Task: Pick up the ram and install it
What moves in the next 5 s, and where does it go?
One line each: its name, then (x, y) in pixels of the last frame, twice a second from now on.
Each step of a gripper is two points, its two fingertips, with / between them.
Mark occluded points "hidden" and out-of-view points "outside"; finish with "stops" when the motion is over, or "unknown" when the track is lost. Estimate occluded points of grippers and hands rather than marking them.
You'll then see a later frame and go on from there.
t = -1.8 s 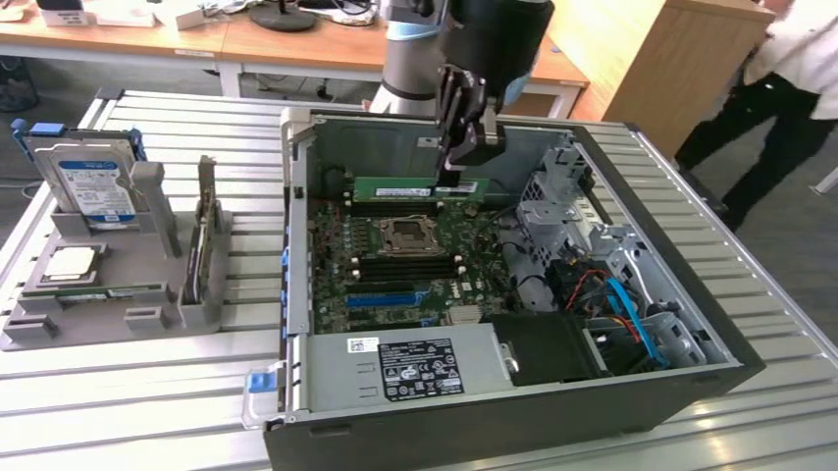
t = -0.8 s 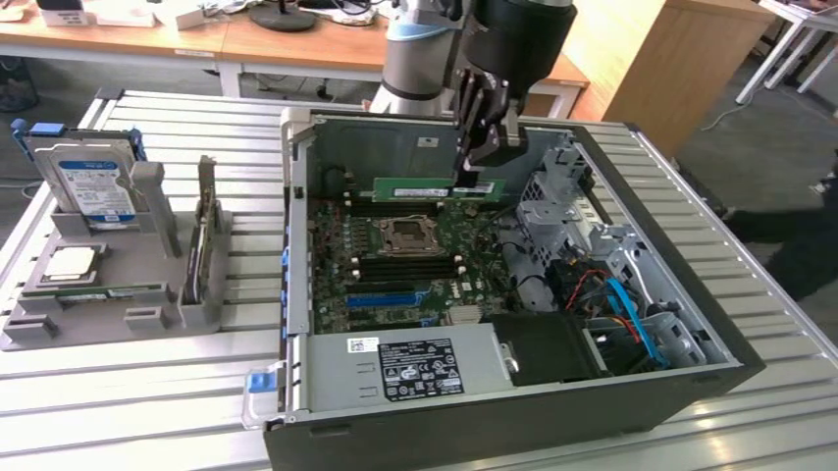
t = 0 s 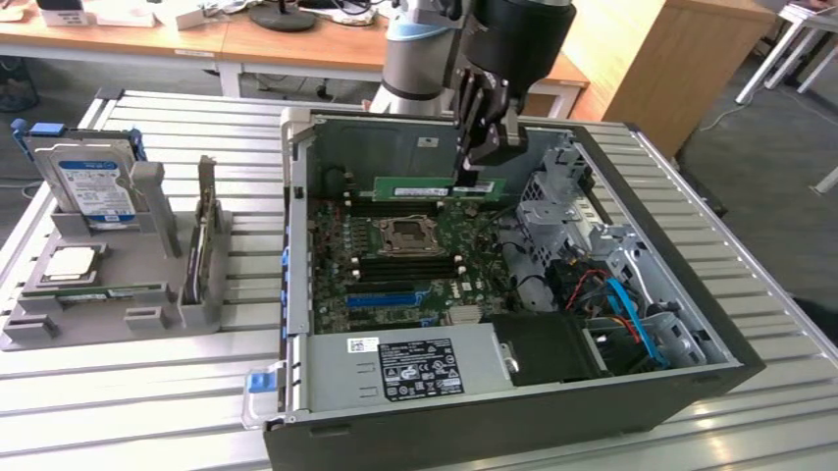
green RAM stick: (439, 190) (438, 186) (435, 183) (433, 179) (433, 177) (432, 175) (431, 173) (430, 176) (429, 181) stops
black robot gripper: (465, 187)/(465, 183) (464, 184)/(464, 180) (462, 180)/(462, 176) (459, 176)/(459, 172) (458, 174)/(458, 170) (457, 172)/(457, 168) (456, 170)/(456, 167) (455, 174)/(455, 170) (454, 178)/(454, 174) stops

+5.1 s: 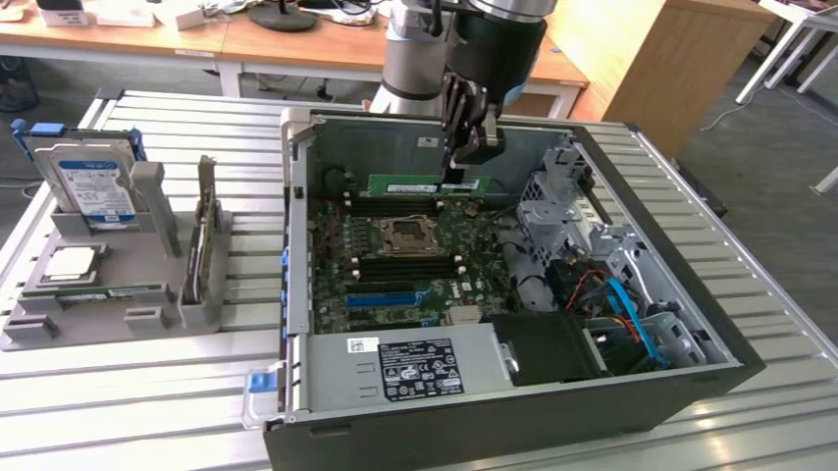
green RAM stick: (427, 186) (427, 186) (427, 186) (427, 189) (426, 193) (425, 197) (424, 202) (424, 205) (423, 209) (422, 213) (421, 218)
black robot gripper: (452, 183)/(452, 179) (452, 183)/(452, 179) (452, 184)/(452, 180) (452, 187)/(452, 183) (450, 190)/(450, 186) (449, 195)/(449, 191) (448, 199)/(448, 195) (447, 203)/(447, 199) (446, 206)/(446, 202) (444, 211)/(444, 207) (443, 215)/(443, 211)

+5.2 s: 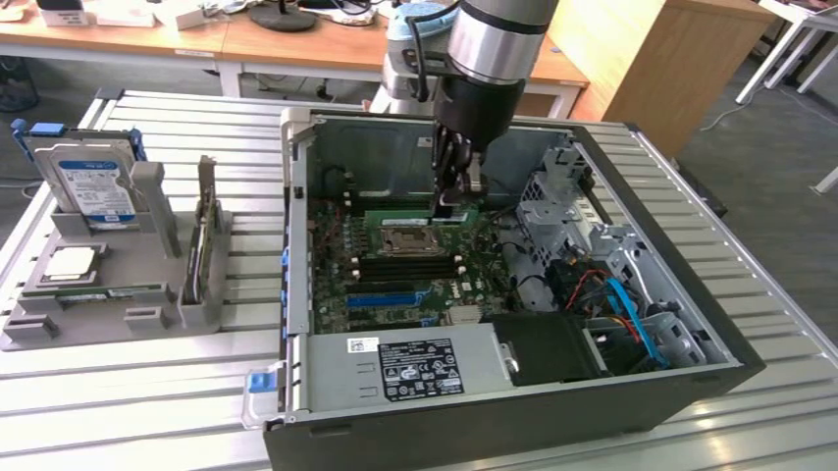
green RAM stick: (420, 220) (420, 225) (419, 229) (418, 233) (418, 235) (418, 235) (420, 235) stops
black robot gripper: (443, 217)/(443, 213) (441, 222)/(441, 218) (440, 226)/(440, 223) (439, 230)/(439, 226) (437, 233)/(437, 229) (437, 233)/(437, 229) (440, 233)/(440, 229) stops

